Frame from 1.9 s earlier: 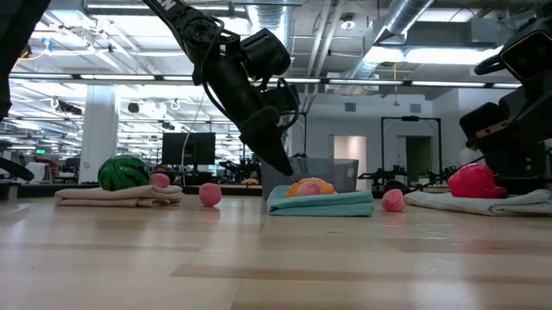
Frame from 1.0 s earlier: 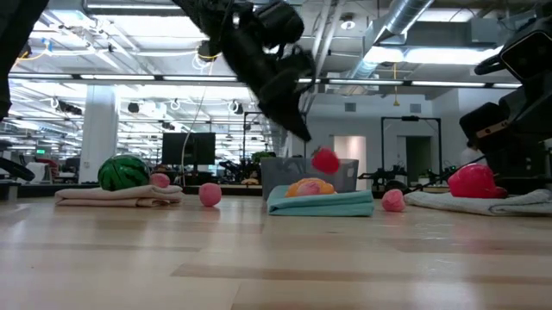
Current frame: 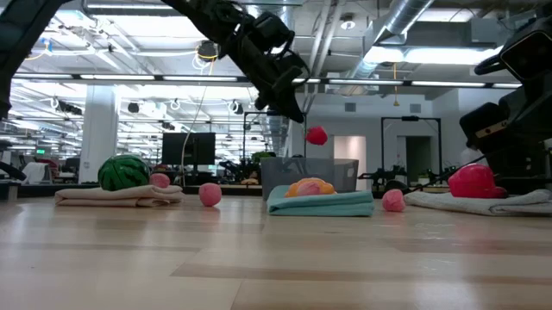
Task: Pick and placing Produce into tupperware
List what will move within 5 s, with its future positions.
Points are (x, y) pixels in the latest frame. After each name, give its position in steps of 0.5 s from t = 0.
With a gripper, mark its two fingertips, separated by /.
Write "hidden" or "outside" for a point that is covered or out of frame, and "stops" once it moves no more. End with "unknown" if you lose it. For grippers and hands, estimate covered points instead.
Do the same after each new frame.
red toy strawberry: (317, 136) (311, 146) hidden hidden hidden hidden hidden hidden hidden hidden hidden
robot's left gripper: (302, 124)/(302, 124) (297, 134)/(297, 134) (297, 134)/(299, 134) (308, 133)/(311, 131) (316, 132)/(319, 130) (306, 169)/(309, 169) (304, 187)/(307, 187) (307, 190)/(310, 191) (306, 191)/(308, 191) (307, 191)/(308, 191) (302, 195)/(306, 196)

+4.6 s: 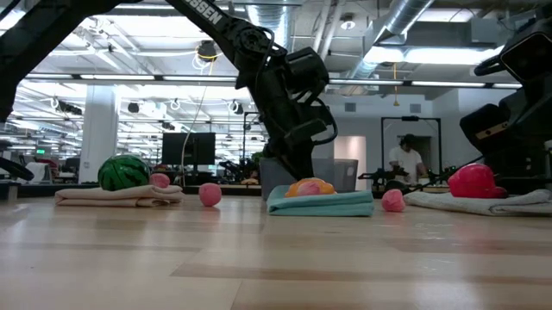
robot's left gripper: (307, 191)/(309, 191) (302, 195)/(305, 196) (303, 194)/(306, 194) (308, 187)/(308, 187) (299, 180)/(299, 180) (303, 174)/(306, 178) (303, 178)/(306, 182) (298, 196)/(300, 201) (299, 198)/(300, 201) (299, 197)/(299, 197) (317, 157)/(317, 157)

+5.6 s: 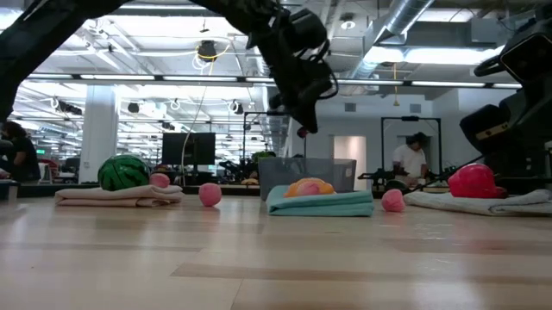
robot's left gripper: (315, 133)/(315, 133) (311, 136)/(313, 136) (304, 142)/(310, 141) (326, 104)/(329, 99) (312, 61)/(311, 50) (243, 113)/(244, 106) (216, 161)/(215, 158) (211, 163)/(210, 162) (211, 183)/(208, 185) (208, 193)/(205, 196) (206, 202)/(203, 205)
robot's right gripper: (519, 129)/(509, 133) (519, 129)/(509, 133) (519, 129)/(509, 133) (519, 129)/(509, 132) (519, 129)/(509, 133) (519, 129)/(509, 133) (519, 129)/(509, 133) (519, 129)/(509, 133) (519, 129)/(509, 132) (520, 136)/(511, 139) (522, 141)/(513, 144)

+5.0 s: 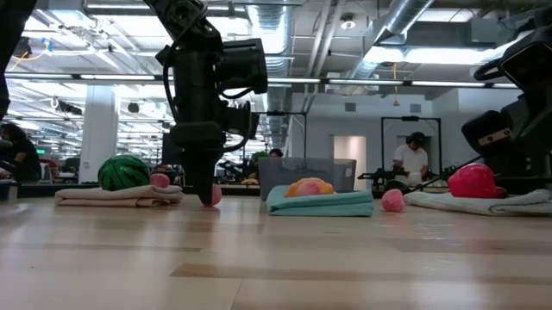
pink toy peach: (210, 195) (214, 194) (248, 149) (278, 119) (280, 124) (282, 130) hidden hidden hidden hidden hidden
robot's left gripper: (206, 202)/(203, 205) (210, 200)/(209, 202) (248, 154)/(248, 155) (279, 120)/(283, 120) (282, 136)/(287, 134) (279, 136)/(287, 134) (286, 135)/(297, 129) (288, 130)/(298, 125) (300, 146)/(303, 144) (333, 140)/(339, 140) (342, 137)/(348, 133)

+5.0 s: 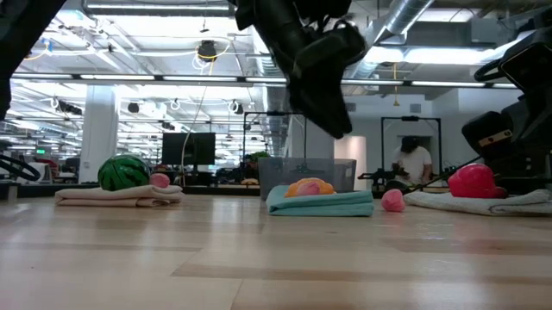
robot's left gripper: (342, 137)/(348, 133) (356, 30)/(359, 11) outside outside (185, 30)/(167, 10) (157, 48)/(133, 30) (151, 95)/(136, 81) (148, 82)/(127, 65) (131, 93)/(100, 78) (129, 94)/(96, 81) (128, 95)/(95, 81)
robot's right gripper: (523, 143)/(513, 146) (523, 142)/(513, 145) (452, 75)/(446, 80) (414, 5)/(412, 10) (404, 28)/(402, 32) (399, 78)/(400, 81) (405, 114)/(406, 118) (404, 163)/(404, 170) (395, 178)/(394, 182) (390, 183)/(387, 184) (394, 194)/(391, 194)

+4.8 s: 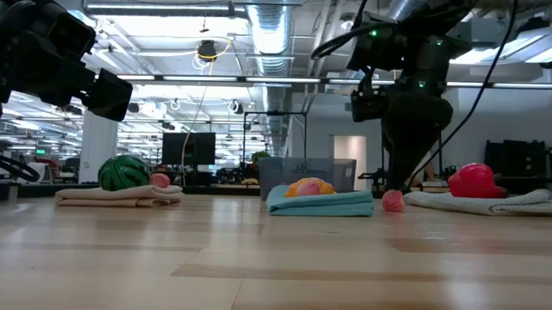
pink toy peach: (393, 201) (393, 201) (392, 201) (389, 201) (382, 194) (354, 163) (327, 131) (308, 120) (302, 136) hidden hidden
robot's left gripper: (129, 94)/(96, 81) (128, 96)/(95, 82) (127, 98)/(93, 84) (127, 100)/(93, 86) (126, 103)/(93, 88) (124, 112)/(91, 98) (137, 123)/(114, 114) (139, 124)/(117, 116) stops
robot's right gripper: (393, 189)/(390, 190) (391, 193)/(389, 193) (395, 208)/(392, 206) (391, 210)/(388, 208) (387, 208)/(385, 207) (365, 186)/(365, 187) (313, 122)/(314, 124) (304, 114)/(308, 117) (293, 139)/(296, 142) (298, 150)/(306, 155) (341, 130)/(349, 138)

